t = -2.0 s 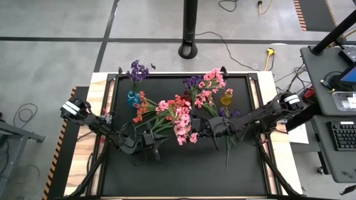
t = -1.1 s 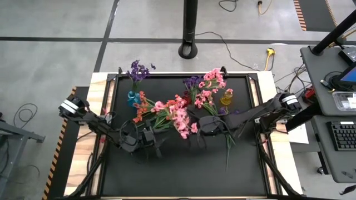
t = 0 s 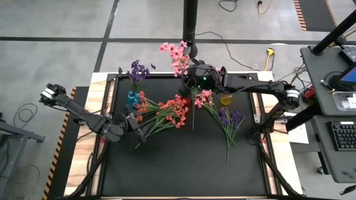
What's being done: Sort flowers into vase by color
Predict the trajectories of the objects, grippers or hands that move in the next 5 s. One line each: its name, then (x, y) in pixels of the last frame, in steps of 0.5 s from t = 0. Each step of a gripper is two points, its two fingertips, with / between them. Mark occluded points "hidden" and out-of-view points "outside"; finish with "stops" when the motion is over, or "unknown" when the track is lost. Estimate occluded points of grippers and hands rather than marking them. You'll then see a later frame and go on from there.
pink flower bunch: (179, 65) (177, 67) (177, 68) (176, 69) (174, 72) (171, 76) (168, 75) stops
left gripper: (147, 113)/(155, 124) (147, 113)/(155, 123) (147, 113)/(155, 123) (147, 113)/(155, 123) (147, 113)/(155, 123) (147, 113)/(155, 123) (149, 120)/(155, 131) (152, 131)/(156, 142) (152, 135)/(157, 146) (152, 136)/(157, 147) (154, 138)/(159, 149)
right gripper: (181, 79)/(181, 82) (180, 79)/(180, 82) (180, 80)/(180, 82) (179, 81)/(179, 83) (178, 81)/(178, 85) (178, 78)/(179, 88) (183, 77)/(183, 89) (191, 77)/(190, 90) (194, 78)/(192, 91) (194, 81)/(191, 94) (198, 92)/(195, 104)

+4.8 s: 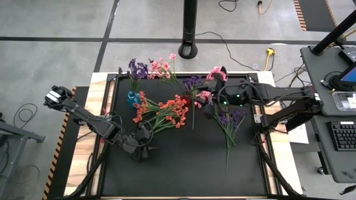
orange flower bunch: (166, 123) (166, 123) (166, 123) (166, 123) (166, 123) (172, 129) (177, 136) (178, 137) (175, 134) (185, 134) (193, 136)
orange flower bunch: (166, 111) (166, 111) (166, 111) (166, 111) (166, 111) (171, 119) (177, 126) (179, 128) stops
left gripper: (152, 137)/(157, 148) (156, 140)/(161, 151) (152, 141)/(158, 150) (147, 135)/(154, 143) (146, 136)/(149, 139) (149, 138)/(151, 141) (153, 141)/(154, 143) (154, 141)/(154, 143) (152, 139)/(152, 141) (161, 139)/(161, 141) (168, 140)/(168, 142)
right gripper: (196, 87)/(193, 99) (201, 99)/(198, 111) (204, 112)/(202, 123) (211, 124)/(210, 135) (210, 127)/(209, 138) (210, 129)/(209, 140) (210, 131)/(210, 141) (206, 131)/(206, 142) (198, 131)/(198, 143) (187, 135)/(188, 147) (180, 140)/(181, 149)

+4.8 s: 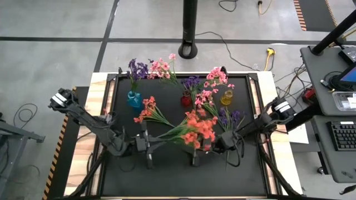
orange flower bunch: (192, 134) (195, 137) (195, 140) (197, 131) (209, 111) (214, 104) (225, 91) (245, 81) (255, 77) (250, 77) (246, 77)
left gripper: (167, 139)/(167, 142) (169, 141)/(169, 143) (169, 141)/(169, 143) (164, 137)/(165, 143) (158, 131)/(160, 141) (158, 130)/(161, 140) (159, 130)/(161, 140) (159, 130)/(161, 140) (158, 126)/(161, 136) (158, 123)/(162, 132) (159, 122)/(162, 131)
right gripper: (181, 139)/(181, 150) (179, 142)/(180, 148) (179, 143)/(179, 146) (188, 136)/(188, 139) (204, 122)/(204, 125) (210, 115)/(210, 118) (219, 104)/(218, 106) (236, 93)/(235, 95) (243, 88)/(242, 90) (239, 88)/(238, 90) (236, 88)/(235, 91)

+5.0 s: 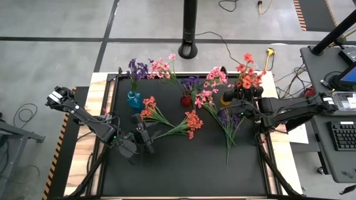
orange flower bunch: (246, 77) (244, 80) (241, 83) (237, 86) (237, 87) (236, 90) stops
left gripper: (159, 122)/(162, 131) (159, 122)/(162, 131) (159, 123)/(162, 132) (158, 130)/(160, 140) (155, 133)/(157, 143) (154, 137)/(157, 147) (155, 136)/(158, 146) (157, 135)/(160, 145) (158, 134)/(161, 143) (161, 135)/(163, 141) (163, 136)/(164, 138)
right gripper: (236, 88)/(235, 91) (234, 90)/(233, 92) (233, 91)/(231, 94) (233, 90)/(229, 98) (237, 90)/(232, 99) (239, 90)/(234, 102) (239, 90)/(235, 103) (240, 90)/(235, 103) (240, 90)/(235, 103) (239, 89)/(234, 102) (238, 88)/(233, 99)

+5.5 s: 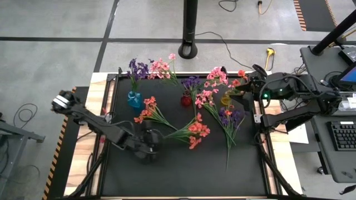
orange flower bunch: (186, 132) (180, 124) (180, 123) (183, 123) (184, 119) (185, 116) (187, 114) (196, 107) (211, 90) (226, 74) (233, 66)
left gripper: (161, 137)/(162, 139) (161, 130)/(161, 132) (164, 130)/(165, 132) (168, 129)/(169, 132) (168, 128)/(169, 130) (169, 127)/(169, 130) (168, 126)/(169, 130) (163, 121)/(169, 128) (160, 120)/(167, 129) (158, 119)/(165, 129) (156, 117)/(163, 129)
right gripper: (234, 87)/(229, 97) (223, 90)/(221, 104) (204, 107)/(203, 119) (187, 120)/(188, 132) (184, 122)/(185, 129) (183, 123)/(183, 126) (184, 123)/(184, 125) (193, 117)/(193, 119) (207, 102)/(206, 104) (220, 87)/(220, 90) (227, 80)/(226, 82)

